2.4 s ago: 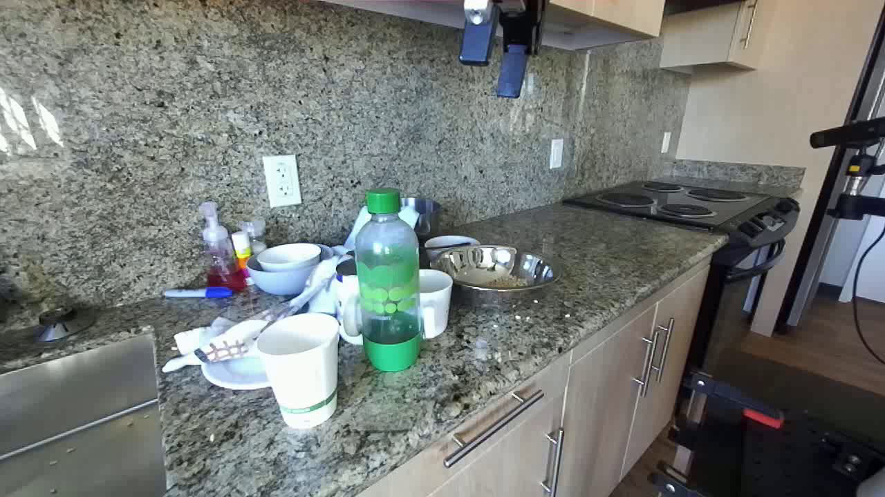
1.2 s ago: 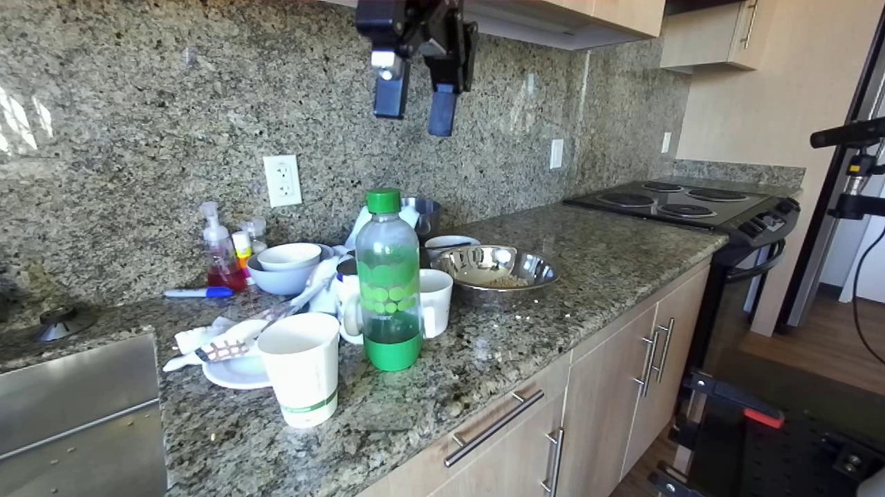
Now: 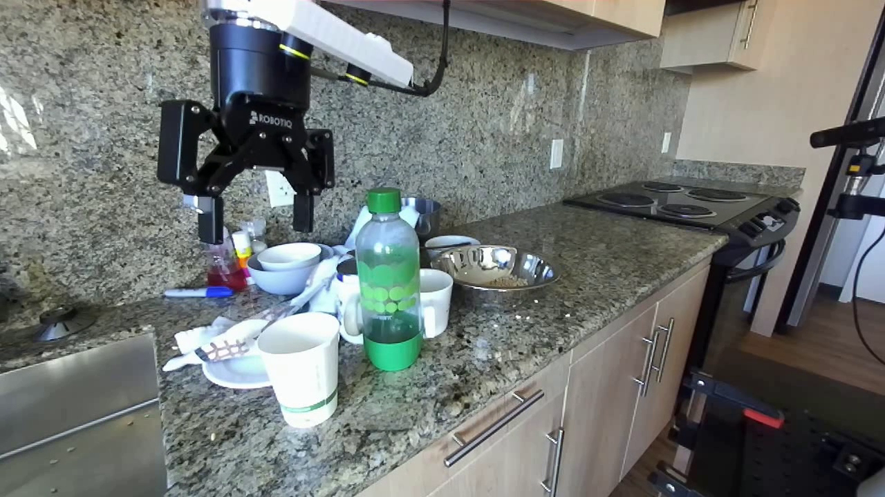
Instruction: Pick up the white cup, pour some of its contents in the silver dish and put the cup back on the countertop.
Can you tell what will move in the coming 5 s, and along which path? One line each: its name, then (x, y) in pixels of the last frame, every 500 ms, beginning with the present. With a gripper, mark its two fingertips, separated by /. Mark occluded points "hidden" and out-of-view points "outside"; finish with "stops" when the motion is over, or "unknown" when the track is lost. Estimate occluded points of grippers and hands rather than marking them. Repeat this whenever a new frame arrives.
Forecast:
white paper cup with green stripe: (301, 369) (301, 369) (301, 369) (301, 369) (301, 369) (301, 369) (302, 368) (305, 367) (294, 363) (294, 355) (296, 305)
gripper: (298, 231)/(215, 241) (294, 277)/(214, 296) (308, 312)/(235, 340) (309, 331)/(239, 370) (302, 349)/(232, 397) (307, 352)/(239, 401) (323, 357)/(263, 404) (301, 369)/(264, 397) (263, 368)/(261, 369) (266, 364)/(264, 365) (265, 306)/(263, 307)

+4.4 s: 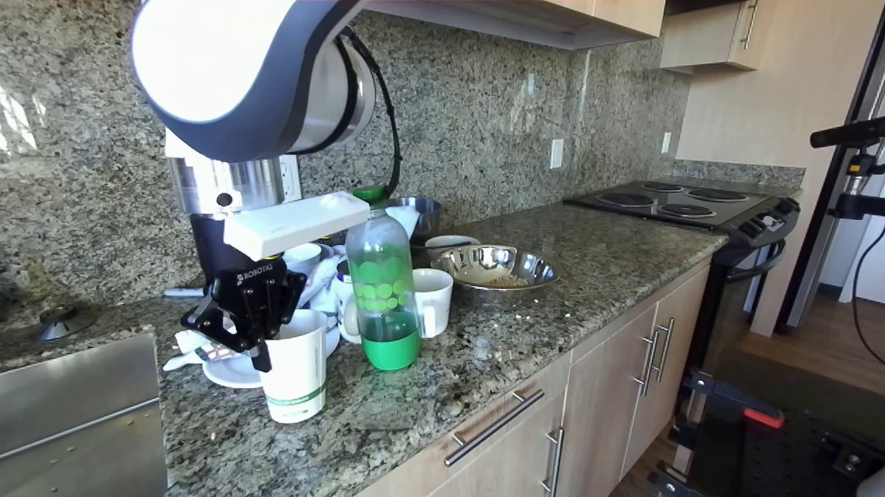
white paper cup with green stripe: (293, 364) (295, 315) (301, 207) (385, 90) (456, 100) (512, 152) (533, 216) (532, 229) (496, 211) (471, 199) (474, 200)
gripper: (265, 367)/(263, 368) (269, 324)/(267, 325) (262, 193)/(260, 193) (351, 57)/(349, 56) (438, 53)/(436, 52) (484, 137)/(482, 137) (509, 209)/(507, 209) (512, 217)/(510, 217) (471, 197)/(469, 197) (441, 182)/(440, 182) (449, 185)/(448, 185)

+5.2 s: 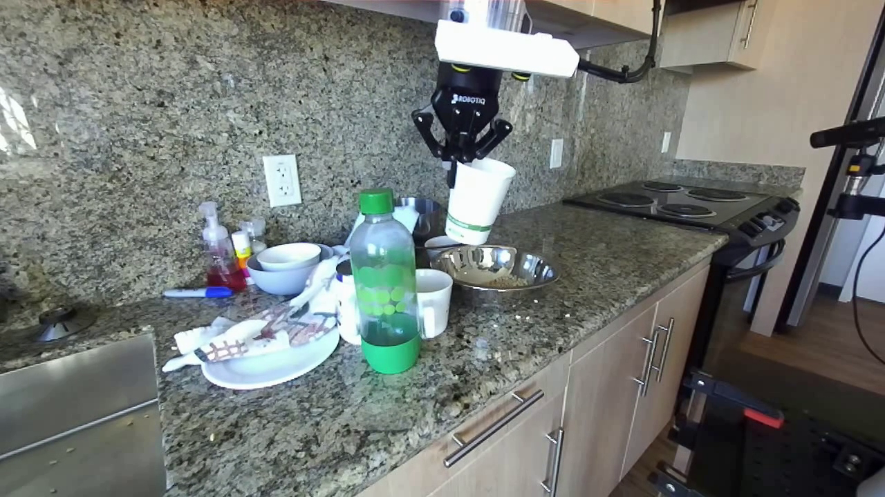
white paper cup with green stripe: (477, 200) (478, 203) (478, 206) (478, 211) (473, 222) (468, 232) (470, 237) (473, 231) (484, 223) (479, 221) (475, 216)
gripper: (452, 185)/(450, 185) (452, 185)/(450, 185) (451, 190)/(450, 190) (455, 195)/(454, 195) (453, 208)/(452, 208) (443, 221)/(442, 221) (457, 222)/(456, 221) (459, 213)/(458, 212) (472, 203)/(471, 201) (467, 200)/(466, 199) (462, 198)/(461, 197)

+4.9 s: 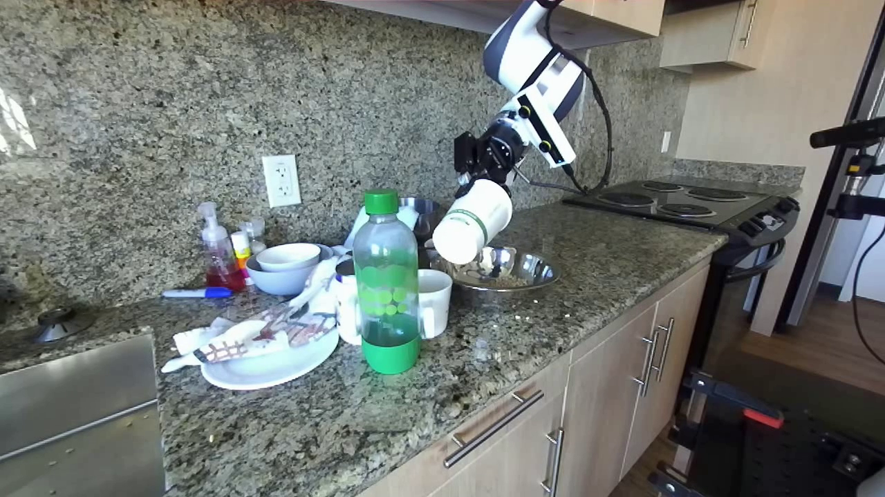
white paper cup with green stripe: (473, 221) (482, 204) (488, 194) (494, 185) (491, 178) (485, 175) (480, 179) (481, 171) (481, 168) (486, 186) (493, 209)
gripper: (462, 201)/(461, 199) (471, 185)/(470, 184) (491, 155)/(490, 153) (493, 159)/(493, 157) (482, 159)/(481, 157) (475, 156)/(474, 155) (472, 162)/(471, 161) (473, 155)/(472, 154) (473, 146)/(472, 144) (473, 174)/(472, 173) (480, 196)/(479, 195)

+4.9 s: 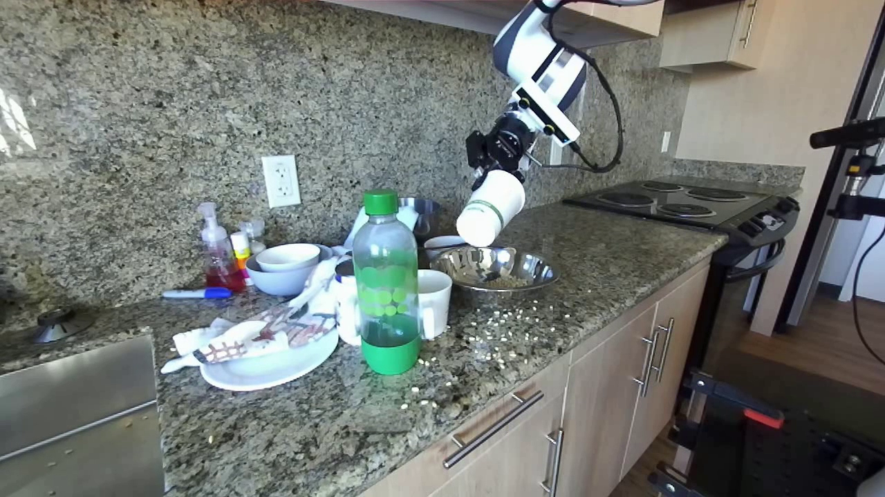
white paper cup with green stripe: (491, 208) (499, 210) (507, 212) (507, 217) (468, 234) (420, 251) (388, 251) (356, 251) (308, 270) (256, 315) (243, 350)
gripper: (477, 192)/(476, 191) (493, 199)/(492, 199) (504, 197)/(502, 197) (483, 205)/(482, 205) (443, 219)/(441, 219) (394, 235)/(392, 236) (394, 236)/(392, 236) (356, 238)/(354, 238) (264, 247)/(261, 247) (211, 312)/(208, 313) (196, 350)/(193, 352)

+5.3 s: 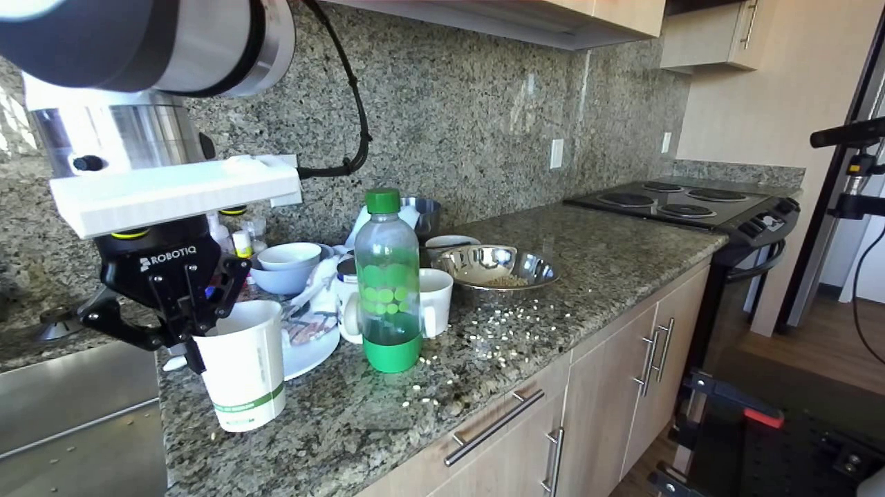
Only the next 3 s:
white paper cup with green stripe: (242, 364) (242, 385) (245, 403) stops
gripper: (200, 366)/(197, 367) (198, 390)/(195, 391) (204, 410)/(199, 412) (234, 387)/(175, 420) (222, 297)/(108, 338) (262, 129)/(133, 137) (362, 112)/(243, 119)

